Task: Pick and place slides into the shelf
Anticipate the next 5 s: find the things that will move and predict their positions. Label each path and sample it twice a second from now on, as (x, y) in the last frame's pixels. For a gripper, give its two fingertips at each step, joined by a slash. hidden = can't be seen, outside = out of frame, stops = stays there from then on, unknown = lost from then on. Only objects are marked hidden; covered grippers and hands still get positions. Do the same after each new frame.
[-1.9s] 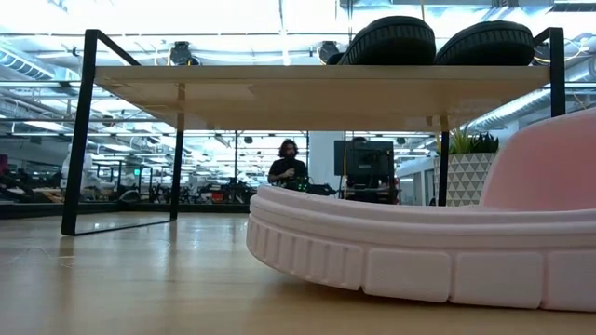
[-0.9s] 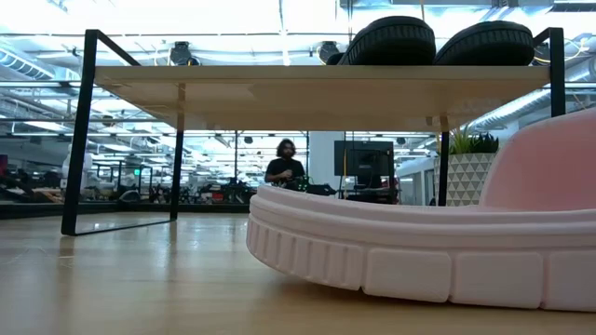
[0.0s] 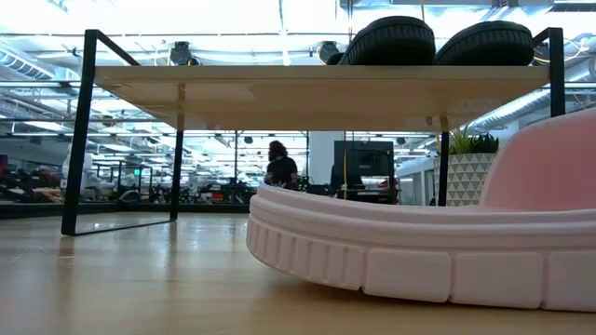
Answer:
right gripper: outside outside outside outside outside outside outside outside outside (299, 4)/(319, 0) (295, 20)/(306, 4)

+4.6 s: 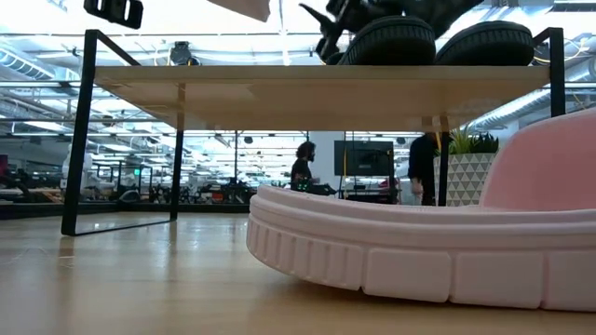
pink slide sandal: (244, 2) (252, 1) (270, 1) (262, 2) (246, 6) (244, 4) (246, 10) stops
left gripper: outside outside outside outside (237, 1)/(240, 0) (230, 0)/(236, 0) (228, 16)/(236, 0) stops
right gripper: (299, 4)/(319, 0) (294, 24)/(303, 5) (287, 20)/(294, 0) (287, 20)/(292, 0) (281, 12)/(290, 0) (289, 6)/(297, 0) (288, 1)/(300, 0) outside outside (267, 9)/(273, 0) (266, 12)/(270, 0)

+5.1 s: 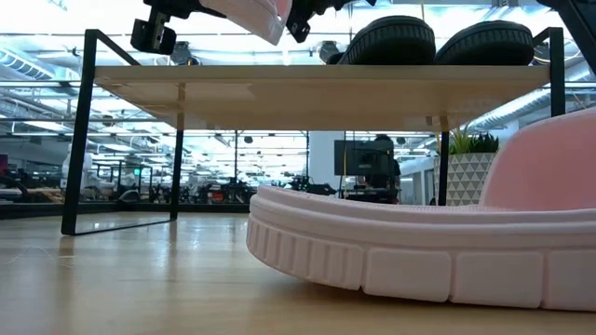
pink slide sandal: (247, 11) (244, 18) (235, 21) (236, 18) (242, 13) (250, 15) (252, 29) (226, 14) (207, 16) (197, 29) (192, 41)
left gripper: (227, 17)/(236, 0) (223, 25)/(230, 2) (212, 34)/(221, 9) (213, 31)/(222, 7) (217, 23)/(225, 2) (207, 17)/(216, 0) outside outside outside outside outside
right gripper: (265, 13)/(269, 0) (259, 28)/(263, 0) (254, 42)/(258, 18) (256, 37)/(261, 11) (261, 30)/(265, 7) (271, 28)/(275, 5) (274, 37)/(277, 13) (253, 26)/(256, 4) (237, 34)/(239, 12) (230, 49)/(232, 26) (228, 60)/(229, 37)

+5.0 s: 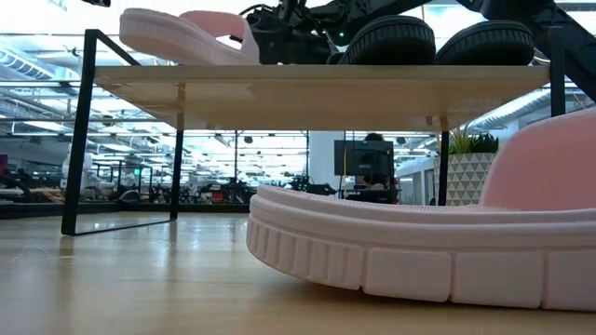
pink slide sandal: (192, 41) (181, 46) (177, 50) (178, 53) (174, 52) (168, 49) (168, 48) (168, 47) (172, 47) (174, 47) (182, 47)
right gripper: (228, 60)/(229, 37) (223, 69)/(224, 47) (221, 77)/(222, 57) (221, 81)/(222, 62) (218, 84)/(219, 65) stops

